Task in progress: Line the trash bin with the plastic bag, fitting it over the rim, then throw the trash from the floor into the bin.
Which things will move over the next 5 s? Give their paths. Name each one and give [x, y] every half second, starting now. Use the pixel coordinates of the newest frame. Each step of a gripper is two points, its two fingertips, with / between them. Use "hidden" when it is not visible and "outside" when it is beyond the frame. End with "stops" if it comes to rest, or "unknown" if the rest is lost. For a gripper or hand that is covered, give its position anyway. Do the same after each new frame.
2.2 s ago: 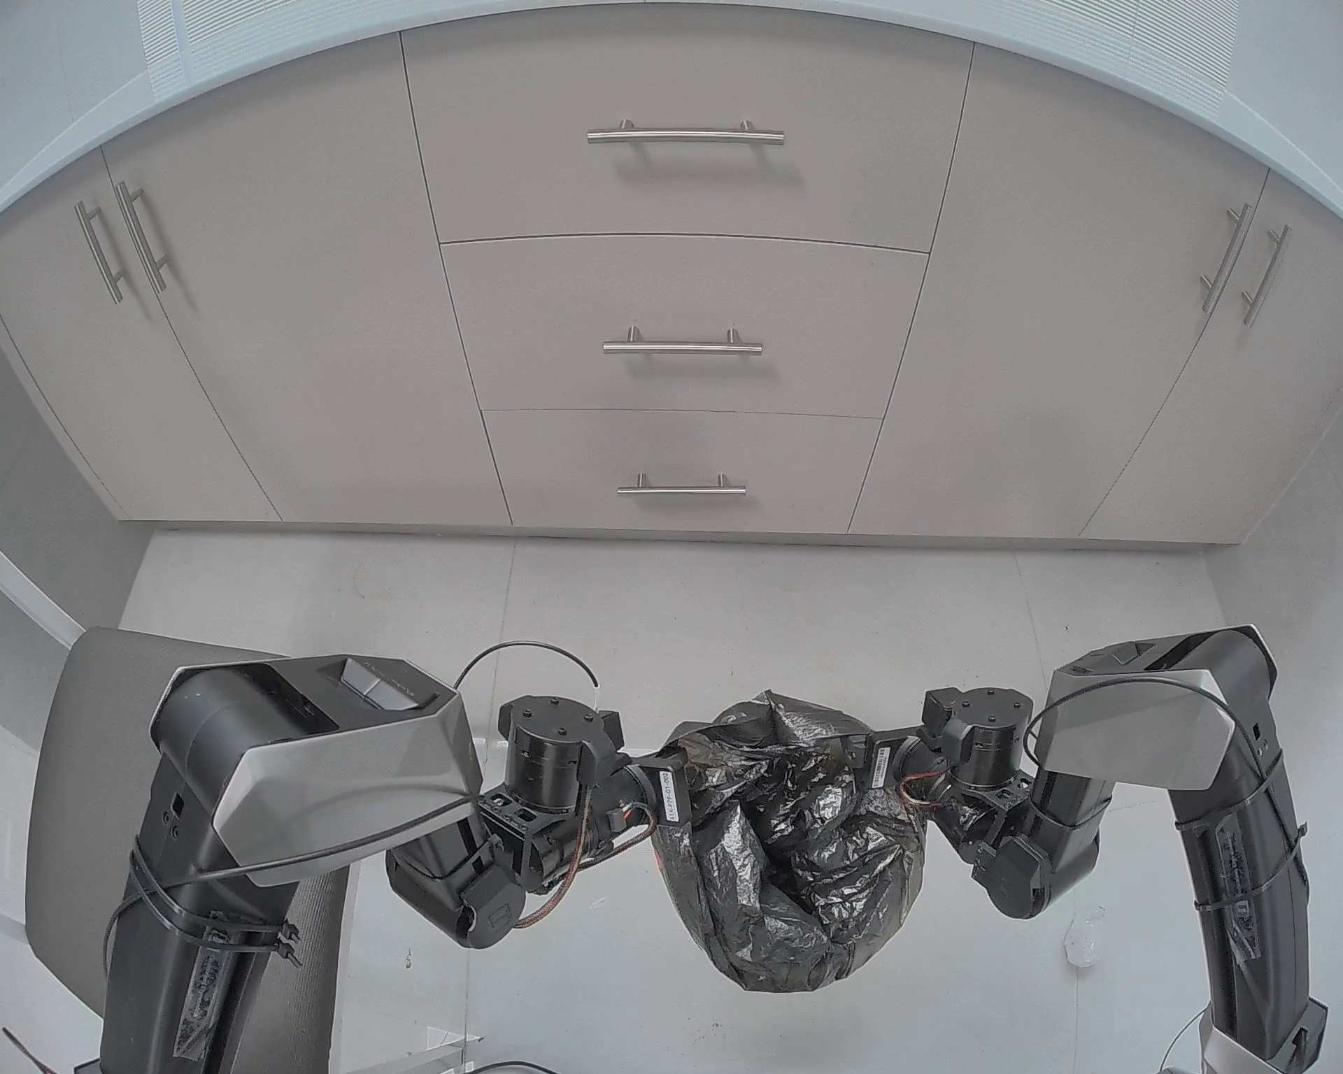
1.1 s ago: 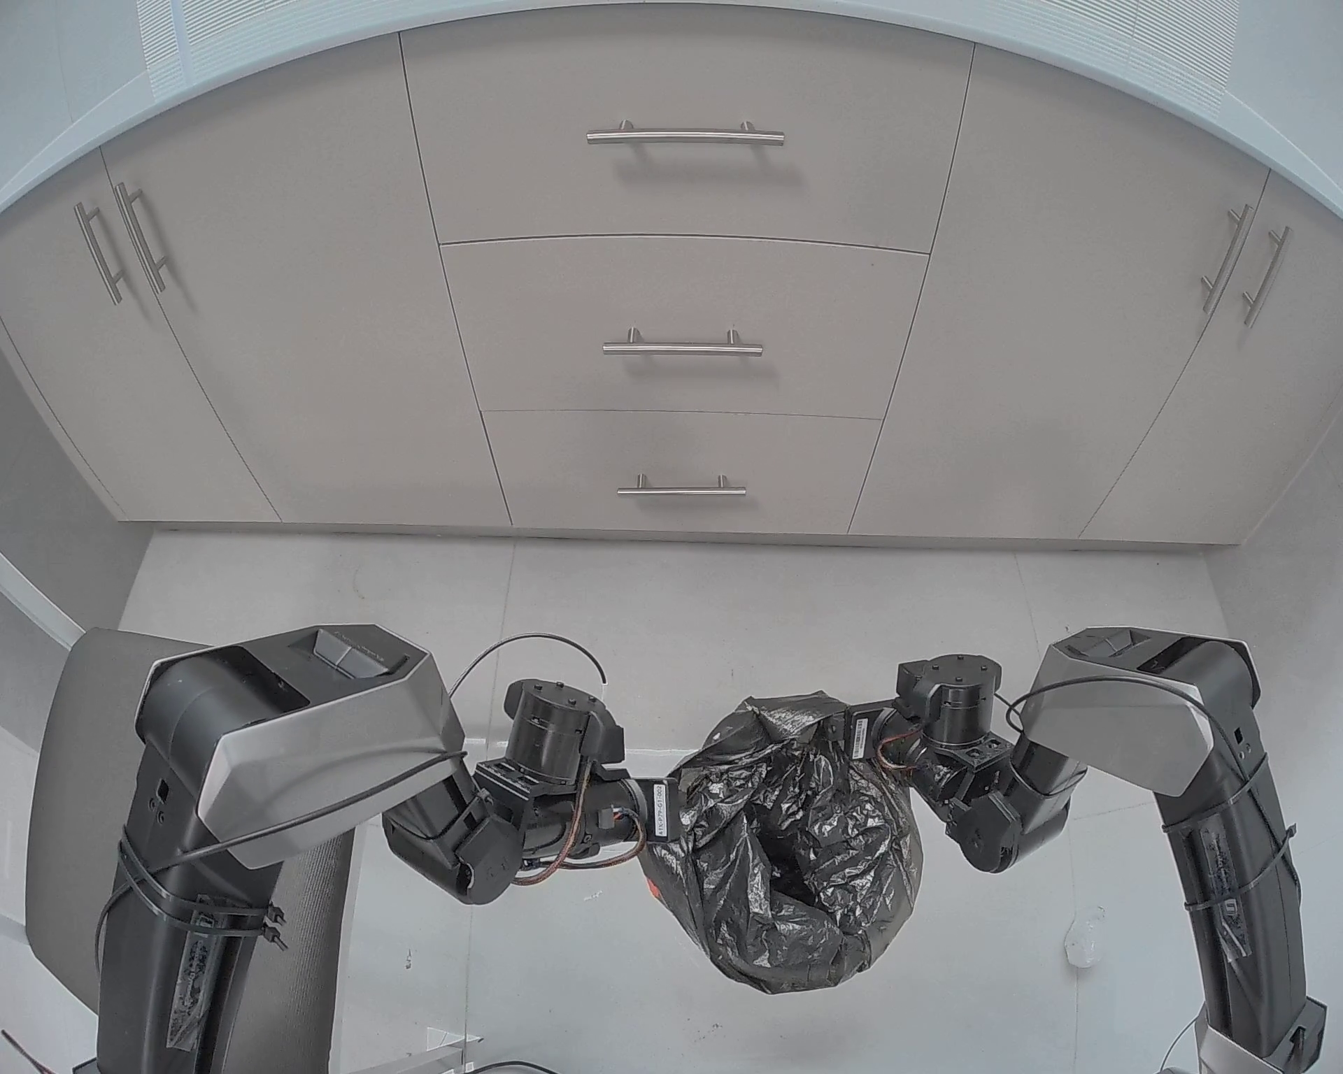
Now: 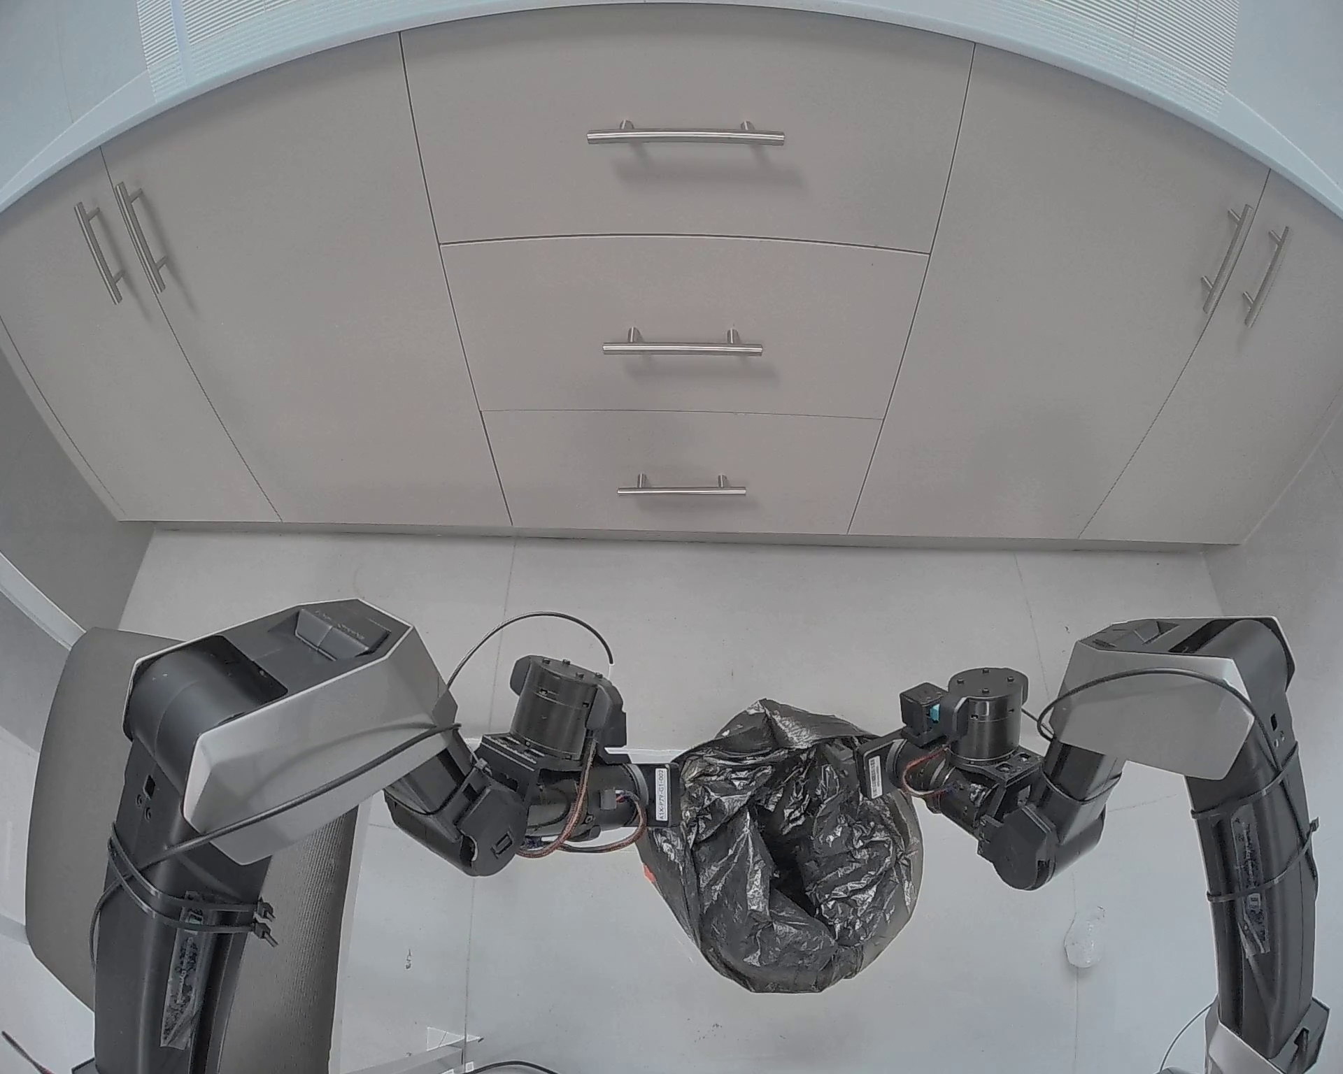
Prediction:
robot's left gripper: [678, 786]/[682, 786] [679, 787]/[683, 788] [678, 789]/[682, 789] [681, 782]/[685, 783] [684, 804]/[688, 804] [644, 795]/[730, 805] stops
robot's right gripper: [829, 738]/[911, 704] [801, 763]/[884, 719] [789, 751]/[872, 710] [784, 741]/[868, 700] [783, 735]/[868, 695] [783, 737]/[867, 697] [777, 711]/[863, 677] [771, 702]/[855, 673] [769, 724]/[851, 693] [773, 712]/[857, 677] [784, 727]/[868, 686]

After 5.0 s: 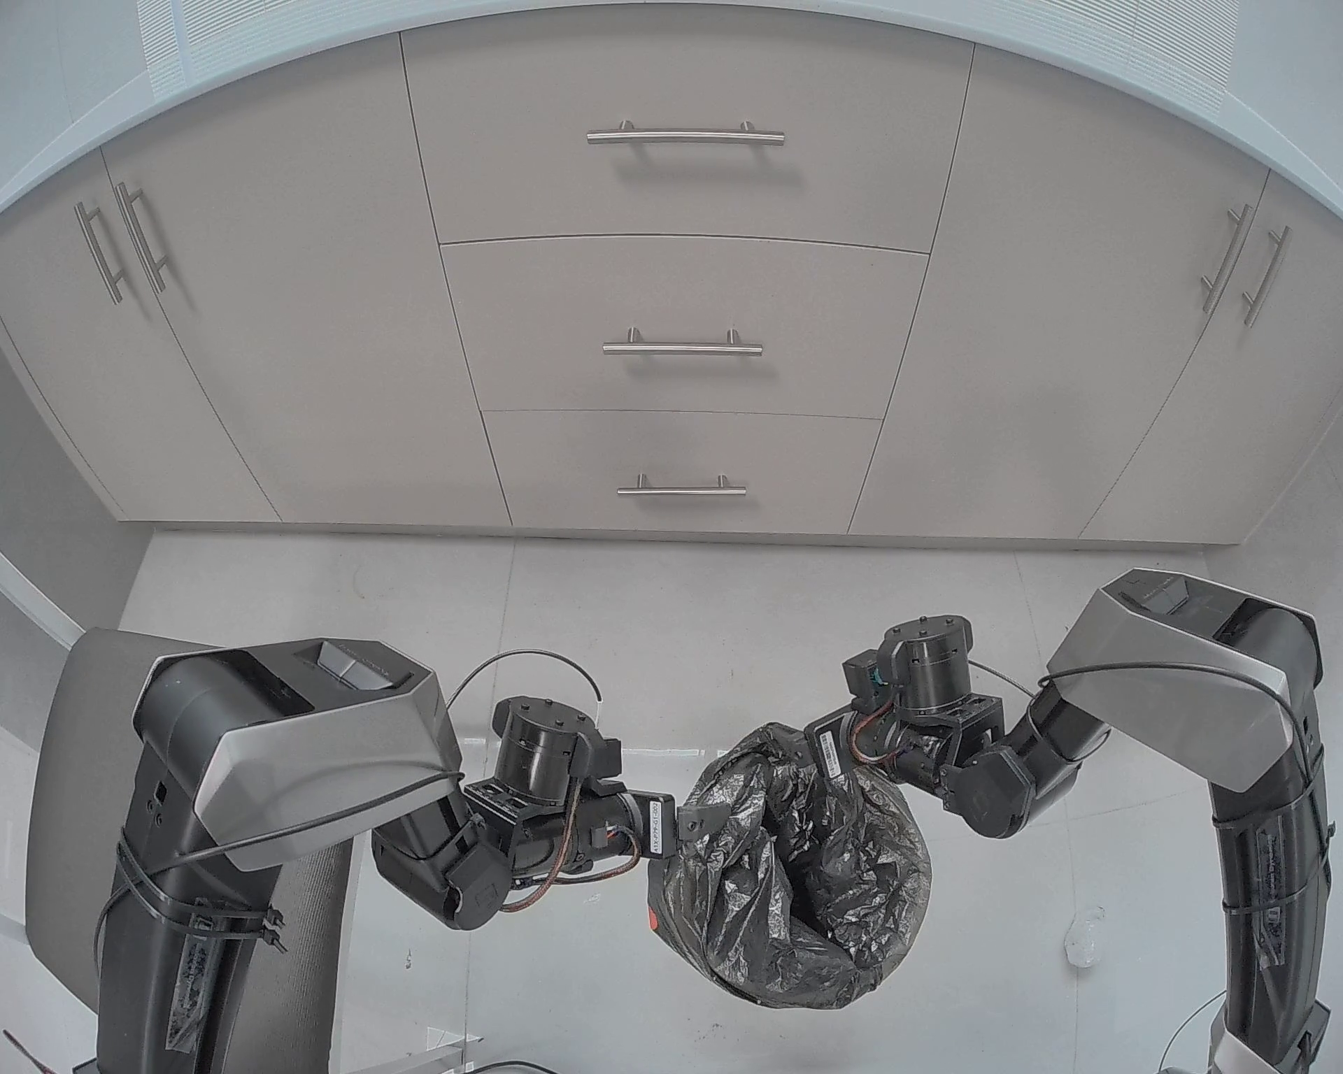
black plastic bag: [793, 864] [793, 866] [793, 866] [792, 868] [791, 868] [794, 895] [795, 917] stops
round trash bin: [789, 875] [789, 875] [789, 875] [789, 875] [789, 875] [790, 900] [792, 921] stops
robot's left gripper: [641, 796]/[726, 806] [641, 799]/[727, 809] [637, 802]/[724, 818] [630, 811]/[719, 830] [624, 828]/[714, 848] [639, 804]/[730, 820] [637, 807]/[728, 823] [637, 807]/[728, 823] [637, 807]/[727, 823] [638, 806]/[728, 822] [628, 834]/[721, 855]
robot's right gripper: [784, 727]/[868, 686] [803, 736]/[888, 705] [808, 746]/[891, 717] [808, 745]/[891, 716] [807, 743]/[890, 715] [807, 768]/[887, 732] [827, 781]/[905, 740] [835, 805]/[907, 756] [839, 843]/[907, 790] [843, 855]/[909, 804] [841, 837]/[911, 789]

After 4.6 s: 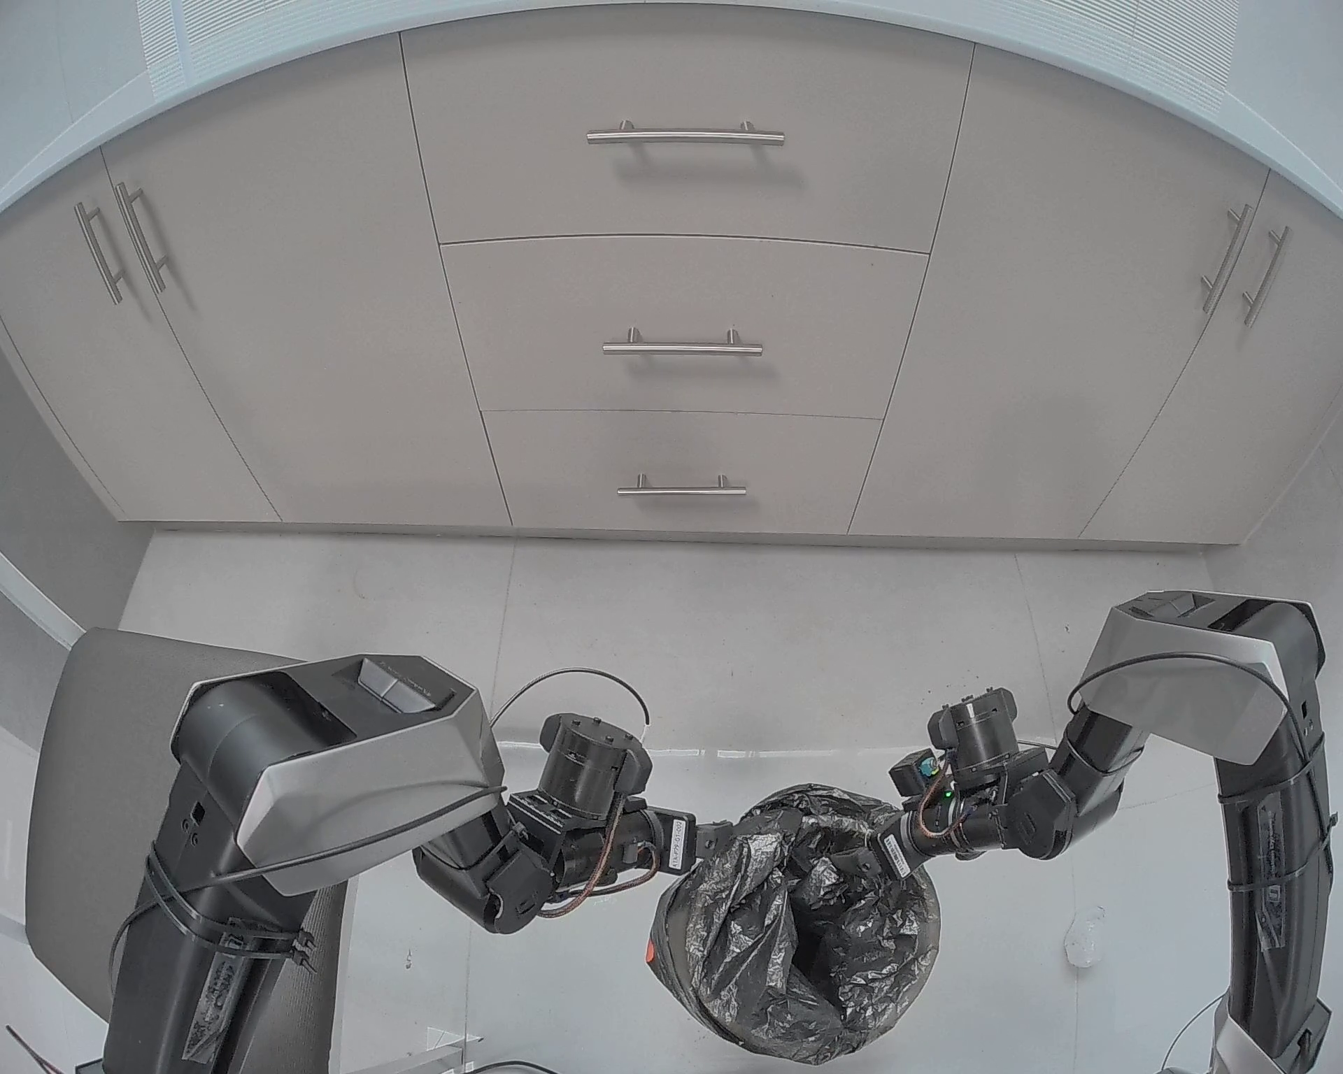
black plastic bag: [795, 923] [795, 923] [795, 923] [794, 877] [788, 856] [763, 855] [669, 861] [583, 864] [563, 869] stops
round trash bin: [793, 927] [793, 927] [793, 927] [790, 882] [785, 862] [761, 861] [669, 867] [583, 870] [563, 876] stops
crumpled white paper ball: [1083, 940] [1083, 940] [1083, 940] [1081, 908] [1078, 896] [1063, 899] [1007, 916] [953, 927] [941, 934] stops
robot's left gripper: [637, 808]/[728, 825] [620, 851]/[715, 875] [587, 869]/[685, 893] [577, 899]/[674, 926] [581, 903]/[677, 931] [583, 906]/[679, 934] [583, 906]/[679, 934] [583, 908]/[679, 936] [587, 911]/[681, 938] stops
robot's right gripper: [842, 858]/[908, 807] [844, 828]/[917, 781] [877, 762]/[956, 733] [875, 772]/[952, 746] [881, 773]/[957, 751] [883, 776]/[958, 756] [883, 780]/[959, 760] [889, 777]/[964, 759] [902, 655]/[977, 654] [904, 632]/[977, 628] [924, 801]/[990, 785]

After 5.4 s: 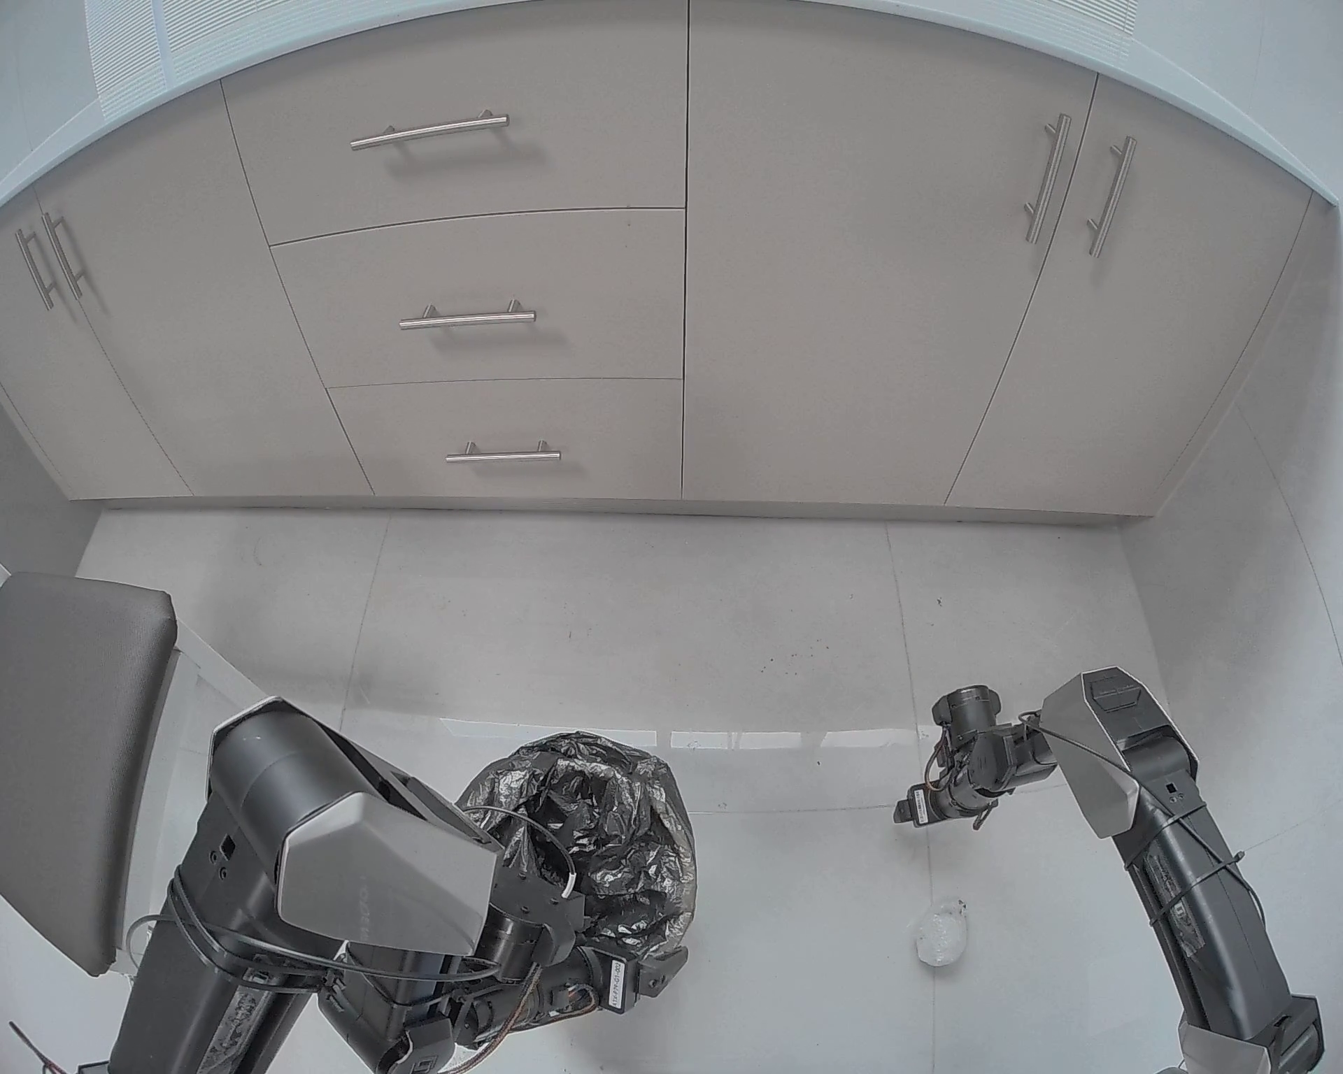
black plastic bag: [562, 870] [562, 870] [563, 866] [565, 844] [568, 827] [571, 810] [571, 810] [571, 810] [571, 810] [571, 810] [589, 819]
round trash bin: [562, 877] [562, 877] [563, 872] [565, 850] [568, 833] [571, 816] [571, 816] [571, 816] [571, 816] [571, 816] [589, 825]
crumpled white paper ball: [940, 936] [940, 936] [940, 932] [940, 913] [939, 897] [938, 881] [940, 880] [962, 875] [942, 856] [885, 828] [837, 808]
robot's right gripper: [906, 818]/[971, 802] [906, 863]/[970, 838] [905, 865]/[967, 835] [905, 867]/[967, 836] [909, 880]/[969, 847] [915, 887]/[969, 856] [938, 873]/[949, 867] [957, 879]/[970, 876] [935, 807]/[950, 800] [861, 783]/[878, 769] [817, 786]/[836, 771]

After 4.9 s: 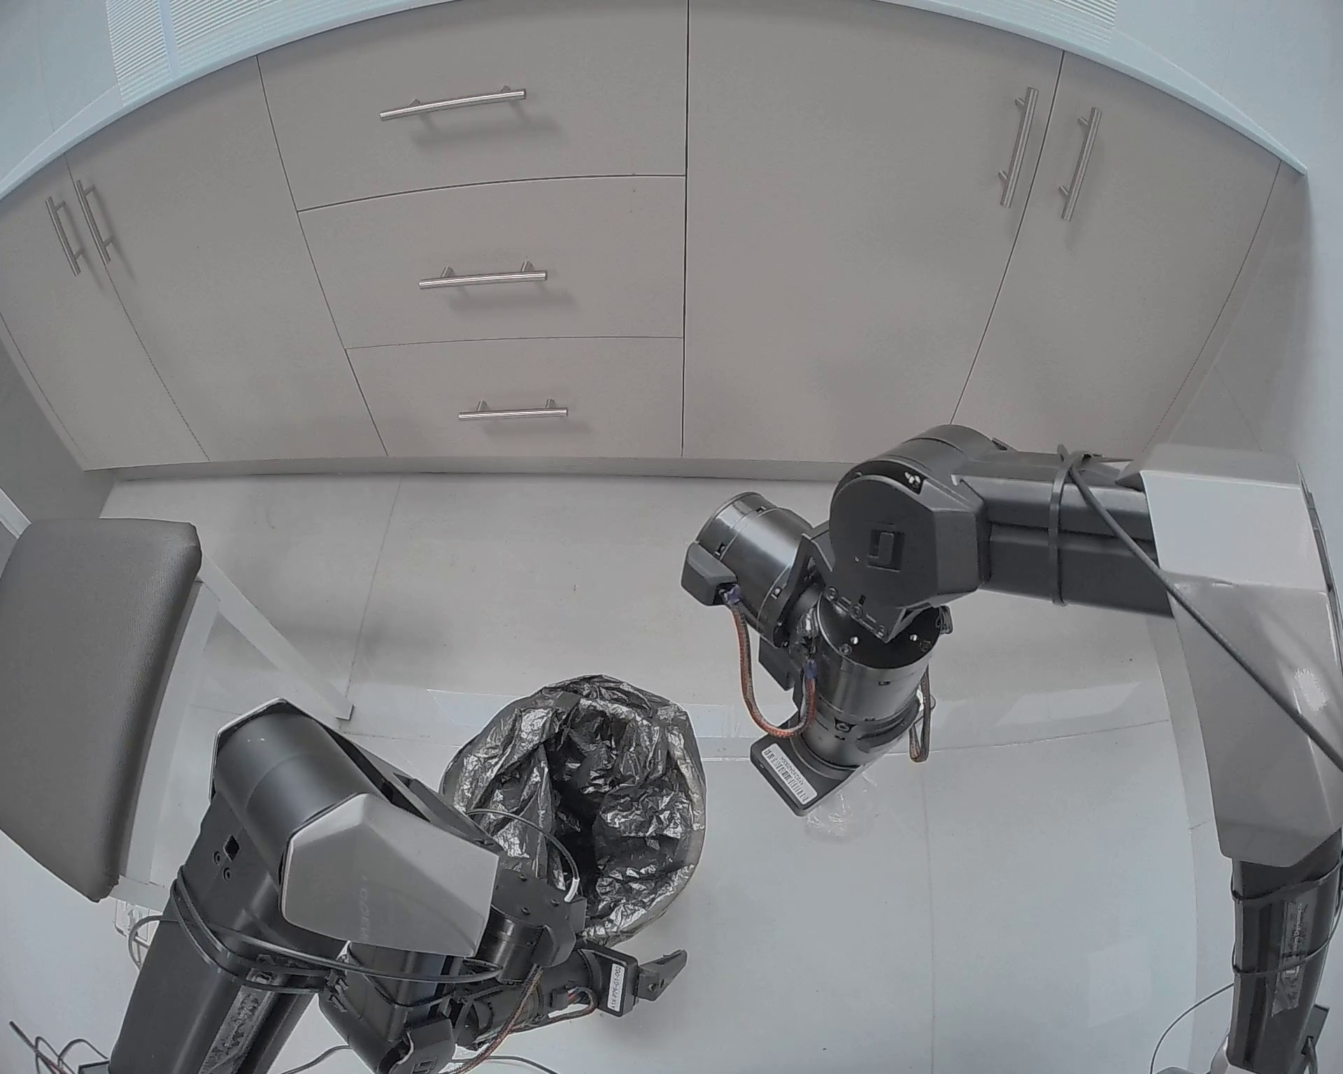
black plastic bag: [571, 810] [662, 859] [742, 900] [779, 908] stops
round trash bin: [571, 816] [663, 859] [744, 896] [779, 906] stops
crumpled white paper ball: [839, 805] [829, 816] [818, 832] [808, 873] [805, 888] [793, 903] [767, 916] stops
robot's left gripper: [588, 924]/[680, 956] [588, 924]/[681, 956] [586, 923]/[680, 954] [587, 922]/[680, 952] [588, 921]/[681, 952] [588, 922]/[681, 952] [588, 923]/[681, 953] [588, 923]/[681, 954] [586, 926]/[679, 958] [571, 887]/[667, 927] [357, 674]/[463, 715]
robot's right gripper: [822, 784]/[841, 770] [813, 788]/[832, 773] [797, 810]/[816, 795] [790, 855]/[807, 841] [788, 879]/[804, 864] [782, 889]/[806, 869] [746, 917]/[837, 839] [753, 913]/[844, 833] [884, 832]/[982, 726] [1273, 598]/[1341, 474] outside

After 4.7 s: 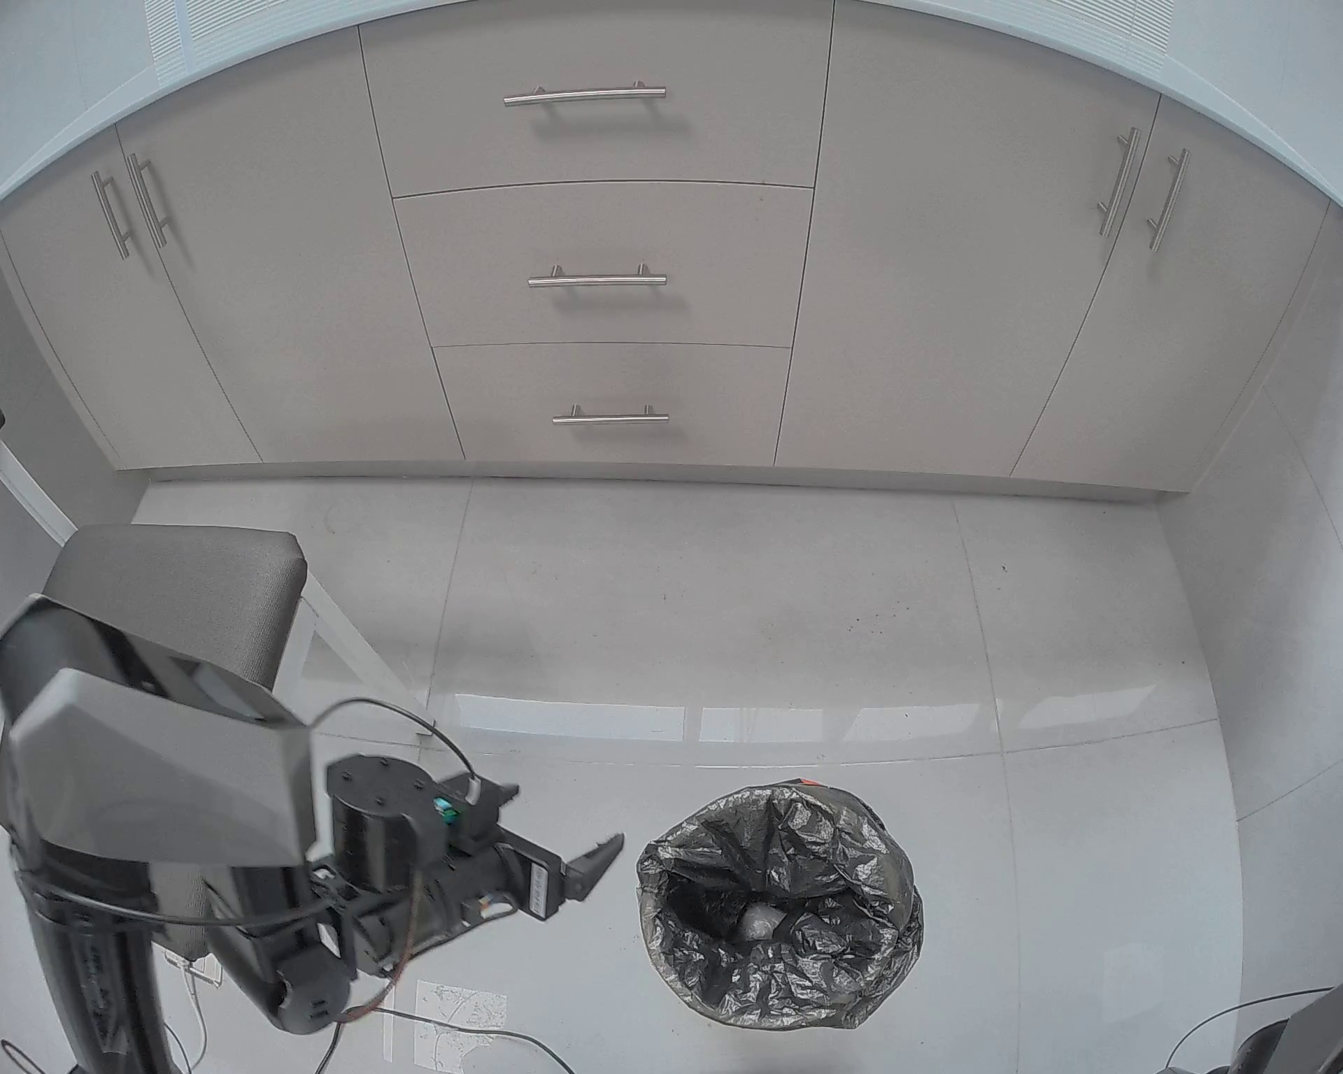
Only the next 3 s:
robot's left gripper: [517, 795]/[618, 840] [252, 638]/[355, 676] [87, 689]/[177, 738] [53, 873]/[148, 945] [60, 903]/[159, 955] stops

